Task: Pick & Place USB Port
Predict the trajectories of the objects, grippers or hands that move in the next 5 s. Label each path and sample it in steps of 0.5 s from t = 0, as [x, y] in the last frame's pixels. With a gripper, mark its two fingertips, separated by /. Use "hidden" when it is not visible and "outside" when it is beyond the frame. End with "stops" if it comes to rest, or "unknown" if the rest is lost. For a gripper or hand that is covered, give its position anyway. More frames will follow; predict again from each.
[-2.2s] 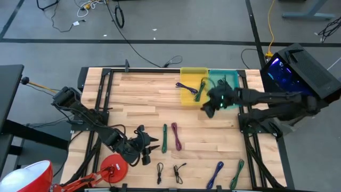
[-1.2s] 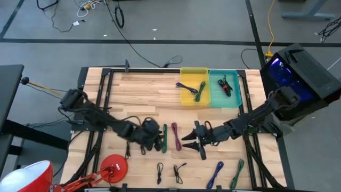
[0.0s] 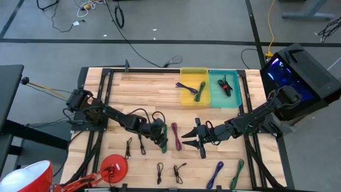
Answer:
green coiled cable: [165, 138] [165, 138] [165, 138] [165, 138] [164, 137] [167, 131] [173, 129] [176, 131] [177, 131] [181, 123] [192, 102]
robot's left gripper: [165, 137]/[167, 140] [163, 136]/[167, 139] [164, 138]/[168, 141] [162, 138]/[165, 139] [163, 139]/[163, 139] [166, 132]/[166, 132] [172, 130]/[172, 131] [178, 133]/[178, 133] [178, 135]/[178, 135] [175, 137]/[176, 141] [166, 147]/[166, 151]
robot's right gripper: [182, 143]/[182, 138] [182, 143]/[182, 138] [182, 143]/[182, 138] [182, 143]/[182, 138] [182, 143]/[182, 137] [182, 138]/[183, 133] [181, 139]/[181, 134] [177, 137]/[177, 132] [176, 131]/[176, 130] [176, 120]/[176, 119] [187, 97]/[188, 97]

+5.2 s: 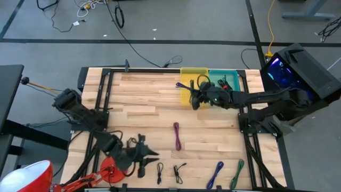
green coiled cable: [196, 93] [196, 88] [196, 85] stops
robot's left gripper: [160, 153]/[160, 157] [155, 156]/[155, 161] [155, 156]/[156, 161] [156, 153]/[157, 157] [167, 148]/[167, 152] [176, 145]/[174, 148] [179, 145]/[177, 148] [179, 146]/[177, 148] [183, 145]/[181, 147] [183, 143]/[180, 146] [182, 141]/[180, 144]
robot's right gripper: [192, 91]/[192, 91] [197, 84]/[197, 84] [196, 84]/[200, 82] [184, 108]/[186, 103] [189, 142]/[188, 135] [190, 144]/[189, 136] stops

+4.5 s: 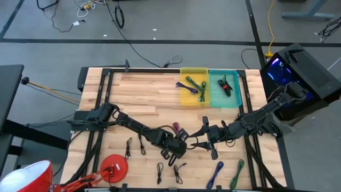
maroon coiled cable: [177, 137] [176, 137] [177, 138] [181, 140] [186, 140] [190, 138] [191, 137] [187, 124] [184, 100] [193, 83] [199, 83]
robot's left gripper: [183, 143]/[180, 146] [182, 141]/[180, 144] [182, 138]/[182, 138] [185, 143]/[185, 144] [194, 144]/[194, 144] [196, 141]/[196, 141] [197, 140]/[197, 142] [180, 135]/[181, 139] [164, 159]/[164, 163] [160, 169]/[160, 173] [161, 171]/[160, 174]
robot's right gripper: [191, 145]/[189, 138] [191, 145]/[189, 138] [191, 144]/[189, 137] [189, 137]/[189, 130] [187, 141]/[186, 133] [187, 142]/[187, 135] [187, 136]/[187, 135] [187, 129]/[187, 129] [182, 101]/[182, 101] [193, 85]/[193, 85] [199, 85]/[200, 84]

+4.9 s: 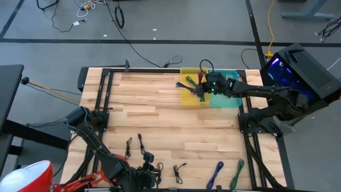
maroon coiled cable: [200, 82] [194, 87] [196, 85] stops
green coiled cable: [237, 174] [237, 174] [237, 174] [237, 174] [237, 174] [236, 174] [231, 169] [226, 165] [225, 162] [224, 159] [223, 156]
robot's right gripper: [199, 84]/[199, 84] [198, 85]/[202, 83] [188, 101]/[190, 98] [202, 153]/[202, 150] [230, 169]/[230, 168] [244, 166]/[245, 165] [244, 169]/[245, 167] [231, 158]/[232, 157] [230, 144]/[231, 143] [221, 155]/[222, 153] [222, 163]/[222, 157]

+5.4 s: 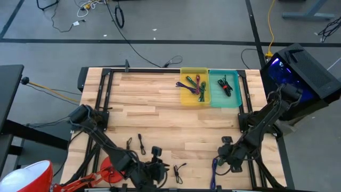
green coiled cable: [223, 156] [222, 155] [218, 151] [211, 133] [197, 101] [192, 84] [192, 80] [193, 82] stops
robot's left gripper: [170, 165]/[169, 168] [173, 159]/[172, 162] [172, 159]/[172, 162] [173, 156]/[173, 159] [175, 148]/[175, 151] [172, 140]/[172, 143] [172, 132]/[172, 134] [172, 129]/[172, 132] [169, 130]/[170, 133] [168, 136]/[168, 139] [167, 144]/[167, 147]
robot's right gripper: [224, 162]/[223, 156] [223, 161]/[221, 155] [222, 157]/[222, 157] [208, 135]/[208, 135] [194, 102]/[194, 102] [191, 78]/[191, 78] [191, 78]/[192, 77] [189, 78]/[191, 75] [197, 117]/[198, 114] [206, 155]/[206, 152] [212, 178]/[214, 175]

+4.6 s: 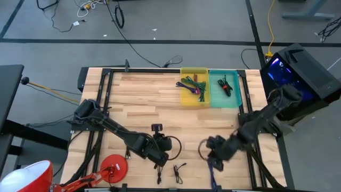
blue coiled cable: [212, 173] [212, 173] [212, 173] [212, 173] [211, 173] [205, 162] [203, 129] [200, 99] [194, 86] stops
robot's left gripper: [167, 138]/[168, 141] [167, 145]/[167, 148] [167, 145]/[168, 148] [167, 145]/[168, 148] [167, 145]/[168, 148] [167, 146]/[168, 149] [168, 146]/[168, 149] [169, 147]/[169, 150] [170, 146]/[170, 149] [171, 142]/[171, 145] [168, 136]/[168, 139]
robot's right gripper: [207, 161]/[208, 157] [212, 178]/[214, 174] [213, 174]/[214, 170] [210, 173]/[212, 170] [209, 172]/[210, 169] [205, 166]/[205, 166] [201, 133]/[201, 133] [200, 99]/[200, 99] [195, 85]/[195, 85] [196, 81]/[197, 80] [186, 86]/[189, 81]

